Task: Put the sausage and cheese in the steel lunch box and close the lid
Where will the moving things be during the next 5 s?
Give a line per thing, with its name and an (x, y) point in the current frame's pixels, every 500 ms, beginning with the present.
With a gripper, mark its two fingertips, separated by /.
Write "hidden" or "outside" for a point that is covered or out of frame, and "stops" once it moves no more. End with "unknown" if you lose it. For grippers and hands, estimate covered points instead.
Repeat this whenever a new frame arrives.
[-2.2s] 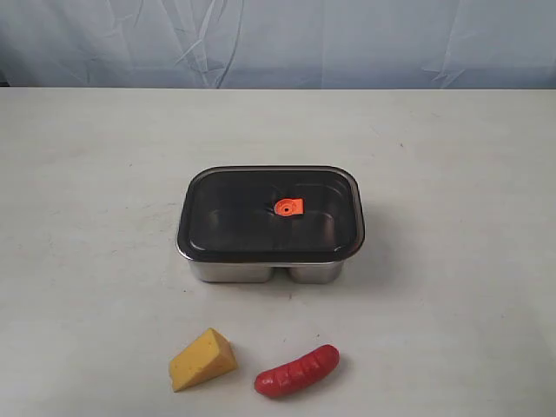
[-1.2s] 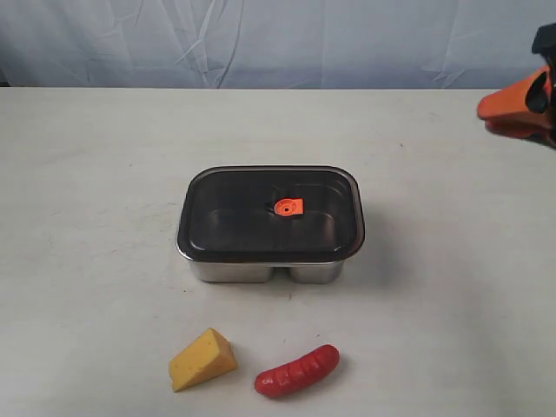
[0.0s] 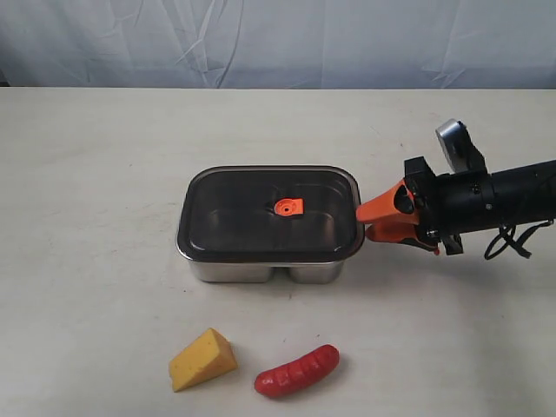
dark translucent lid with orange valve: (270, 214) (270, 214) (270, 214) (270, 213) (270, 210) (276, 199) (281, 172) (324, 118) (389, 81) (434, 155) (448, 227)
robot's right gripper: (356, 214)/(369, 233) (348, 218)/(362, 237) (353, 225)/(358, 232) (354, 229)/(358, 235) (356, 224)/(359, 228) (357, 200)/(359, 203) (352, 164)/(353, 167) (359, 104)/(360, 107) (476, 51)/(480, 50) (529, 123)/(533, 119) (488, 253)/(489, 250)

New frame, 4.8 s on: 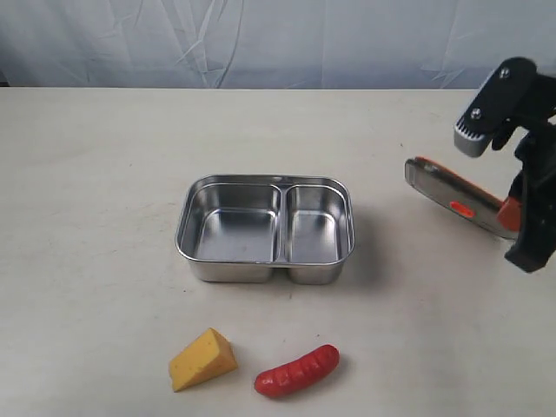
dark translucent lid with orange valve: (460, 200) (430, 268) (420, 282) (425, 277) stops
red sausage: (297, 372) (297, 372) (297, 372) (297, 372) (297, 372) (297, 372) (297, 372) (297, 372) (297, 372) (302, 369) (299, 320)
robot's left gripper: outside outside outside outside outside outside (155, 187)/(155, 187) (241, 318)/(255, 357) (291, 349)/(310, 405) (293, 371)/(303, 404) (308, 318)/(320, 352)
robot's right gripper: (507, 218)/(509, 214) (461, 318)/(461, 317) (433, 368)/(438, 350) (417, 367)/(430, 342) (416, 243)/(416, 243) (473, 234)/(473, 234) (492, 221)/(492, 221) (508, 237)/(508, 237) stops

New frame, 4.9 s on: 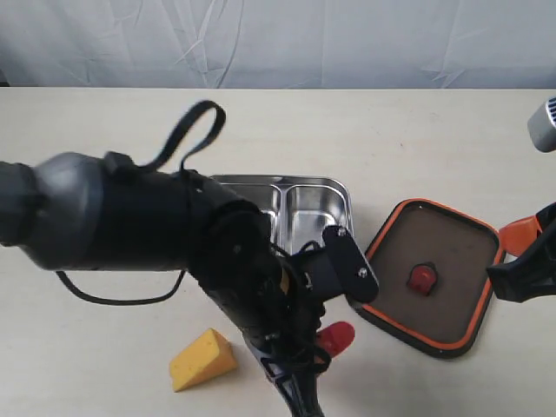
red sausage: (313, 351) (246, 197) (228, 187) (230, 200) (227, 225) (227, 229) stops
yellow cheese wedge: (203, 361) (203, 361) (203, 361) (203, 361) (203, 361) (203, 361) (203, 361) (204, 366) (237, 312) (291, 219) (317, 201)
robot's left gripper: (304, 347)/(315, 381) (235, 195)/(252, 221) (224, 187)/(241, 209) (224, 194)/(245, 221) (186, 223)/(210, 259) (173, 295)/(194, 354) (201, 312)/(215, 376) (208, 347)/(217, 394) (206, 354)/(214, 390) (287, 208)/(307, 239) (318, 187)/(338, 214)

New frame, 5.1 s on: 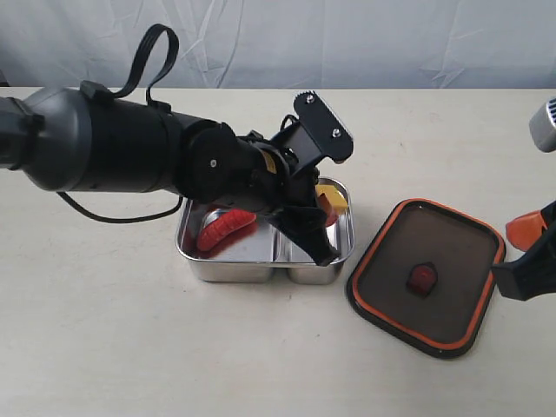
dark translucent lid with orange valve: (426, 276) (426, 276) (426, 276) (426, 276) (426, 276) (429, 278) (435, 273) (435, 255) (427, 235) (395, 235) (382, 231)
yellow cheese wedge: (321, 202) (318, 215) (316, 223) stops
robot's left gripper: (318, 195)/(337, 222) (313, 200)/(337, 237) (317, 219)/(317, 219) (274, 270)/(274, 271) (253, 313)/(253, 314) (257, 311)/(258, 311) (265, 306)/(266, 306) (284, 305)/(298, 331) (305, 238)/(333, 246) (311, 208)/(339, 202) (305, 197)/(335, 193)
robot's right gripper: (516, 234)/(516, 234) (520, 226)/(520, 226) (554, 232)/(554, 232) (497, 225)/(529, 221) (494, 239)/(526, 239) (495, 246)/(507, 246) (499, 251)/(501, 251) (502, 211)/(504, 212) (500, 178)/(502, 178) (466, 164)/(468, 164) (463, 153)/(465, 153)

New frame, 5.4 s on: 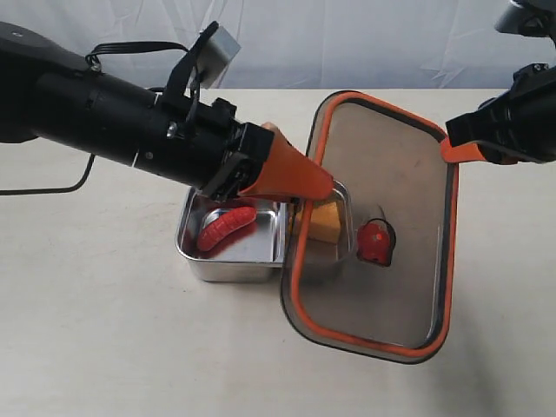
dark translucent lid with orange valve: (372, 227) (362, 221) (351, 216) (328, 180) (278, 152) (239, 130) (234, 189) (237, 208) (239, 216) (241, 223) (243, 225)
robot's left gripper: (304, 194)/(334, 190) (321, 193)/(329, 193) (320, 191)/(329, 190) (291, 133)/(300, 136) (232, 105)/(238, 118) (246, 138)/(248, 153) (268, 165)/(268, 178) (265, 189)/(266, 202) (265, 212)/(266, 226) (259, 223)/(262, 255) (255, 237)/(258, 272)
robot's right gripper: (446, 150)/(448, 150) (430, 149)/(432, 149) (418, 147)/(444, 144) (491, 106)/(530, 102) (497, 103)/(537, 99) stops

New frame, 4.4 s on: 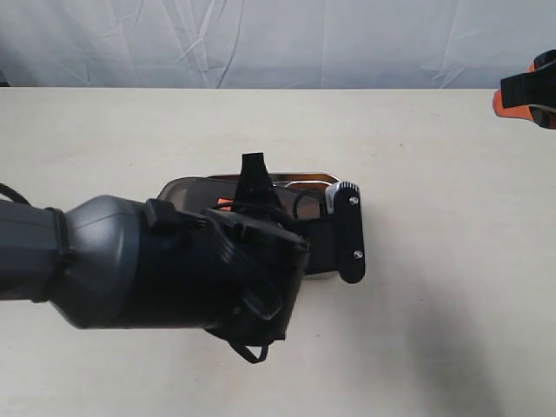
dark translucent lid with orange valve: (241, 222) (242, 225) (244, 225) (246, 226) (244, 224) (234, 213) (230, 210) (228, 211) (228, 211) (228, 211) (237, 209)
robot's left gripper: (262, 219)/(264, 245) (256, 235)/(260, 269) (247, 245)/(250, 280) (253, 247)/(256, 282) (264, 244)/(270, 297) (274, 219)/(278, 271) (278, 173)/(295, 214) (140, 138)/(141, 139) (124, 192)/(125, 192) (136, 206)/(136, 206) (141, 210)/(142, 210)

